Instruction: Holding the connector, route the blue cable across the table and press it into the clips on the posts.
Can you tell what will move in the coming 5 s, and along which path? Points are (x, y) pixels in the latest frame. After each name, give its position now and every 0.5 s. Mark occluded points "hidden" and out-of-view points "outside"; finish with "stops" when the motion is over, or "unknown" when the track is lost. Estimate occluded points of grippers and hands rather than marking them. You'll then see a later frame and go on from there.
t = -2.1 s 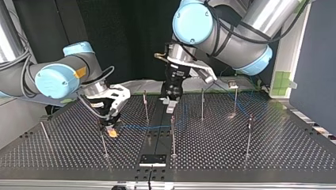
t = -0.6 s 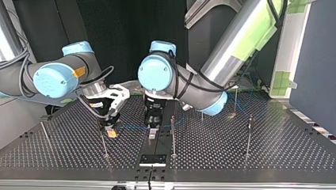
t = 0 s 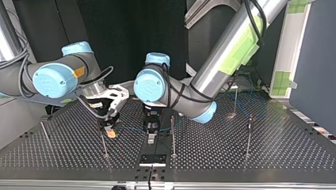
blue cable with connector: (187, 111) (188, 111) (188, 110) (188, 109) (188, 108) (188, 106) stops
robot's left gripper: (150, 138) (151, 136) (156, 129) (156, 123) (156, 115) (159, 108) (162, 96) (165, 83) (159, 88) (156, 96) (158, 101)
robot's right gripper: (116, 129) (116, 129) (118, 126) (120, 119) (125, 108) (126, 100) (127, 95) (129, 90) (130, 87) (128, 88) (124, 92)

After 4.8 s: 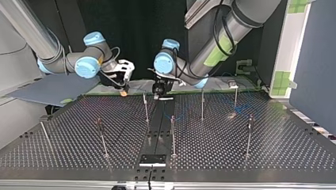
robot's left gripper: (156, 99) (158, 108) (161, 111) (162, 108) (160, 103) (148, 91) (132, 82) (133, 92) (130, 94) (130, 97) (128, 100)
robot's right gripper: (126, 90) (121, 94) (117, 99) (116, 101) (117, 102) (116, 102) (111, 101) (109, 99) stops

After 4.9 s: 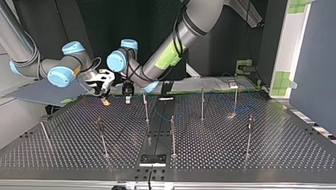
blue cable with connector: (186, 105) (186, 105) (185, 107) (183, 109) (182, 110) (181, 111) (180, 111) (179, 112) stops
robot's left gripper: (128, 100) (128, 101) (126, 105) (125, 112) (124, 112) (122, 114) (121, 124) (125, 138) (128, 139) (126, 135) (120, 124)
robot's right gripper: (109, 99) (108, 99) (101, 109) (92, 116) (89, 117) (83, 122) (80, 122) (78, 122) (75, 125) stops

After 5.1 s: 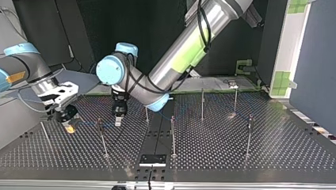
robot's left gripper: (118, 121) (117, 117) (116, 116) (118, 115) (124, 114) (128, 103) (136, 94) (143, 85) (149, 76) (156, 68) (172, 59)

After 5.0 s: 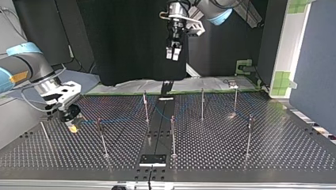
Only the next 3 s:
robot's left gripper: (172, 59) (184, 47) (191, 38) stops

